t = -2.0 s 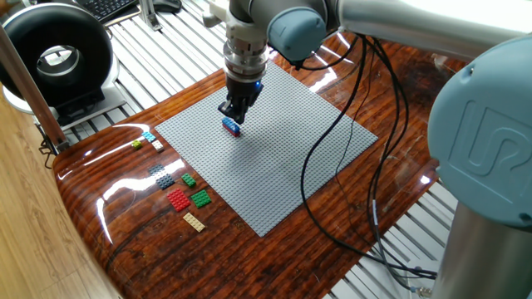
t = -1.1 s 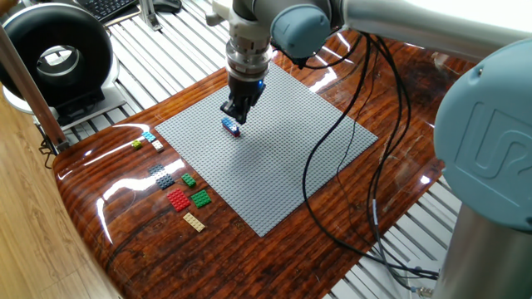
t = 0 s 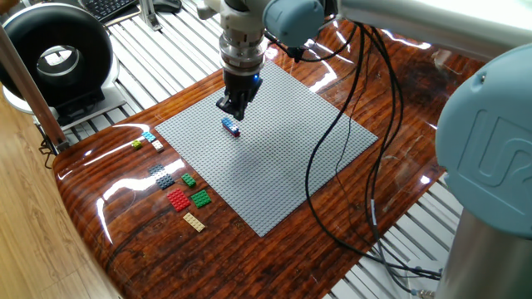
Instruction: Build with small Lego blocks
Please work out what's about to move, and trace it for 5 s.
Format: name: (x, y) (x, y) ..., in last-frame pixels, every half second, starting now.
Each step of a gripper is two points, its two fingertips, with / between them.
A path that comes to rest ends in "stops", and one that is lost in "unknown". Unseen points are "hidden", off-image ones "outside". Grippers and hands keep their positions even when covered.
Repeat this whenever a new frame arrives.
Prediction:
gripper: (238, 117)/(238, 117) (234, 119)/(234, 118) (225, 121)/(226, 120) (222, 122)/(222, 122) (223, 126)/(223, 126) stops

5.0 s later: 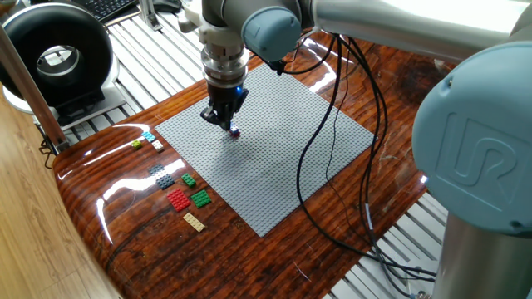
gripper: (225, 128)/(225, 127) (224, 128)/(224, 127) (225, 127)/(225, 127) (225, 126)/(226, 126) (226, 126)/(226, 126) (227, 124)/(227, 124) (229, 119)/(229, 119) (227, 118)/(227, 118) (226, 121)/(226, 120) (229, 120)/(230, 120) (231, 118)/(232, 118)

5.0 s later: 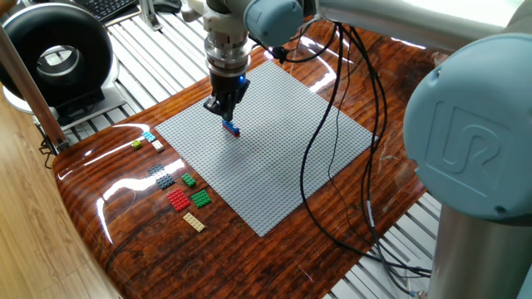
gripper: (227, 121)/(227, 121) (230, 119)/(231, 119) (232, 117)/(233, 117) (238, 118)/(239, 118) (240, 118)/(240, 118) (243, 117)/(243, 116) (246, 119)/(247, 118) (249, 126)/(250, 126) stops

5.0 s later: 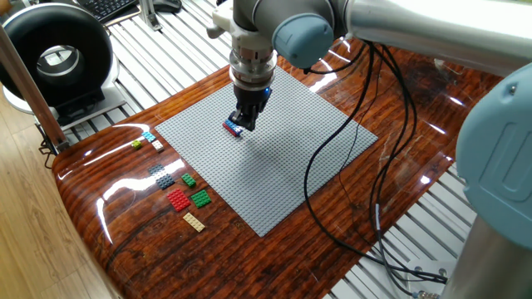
gripper: (249, 127)/(249, 127) (247, 128)/(247, 127) (247, 128)/(247, 128) (247, 128)/(247, 128) (244, 128)/(244, 127) (244, 127)/(244, 126) (243, 125)/(243, 124) (240, 124)/(240, 123) (238, 123)/(238, 123) (240, 122)/(241, 122) (244, 120)/(245, 120)

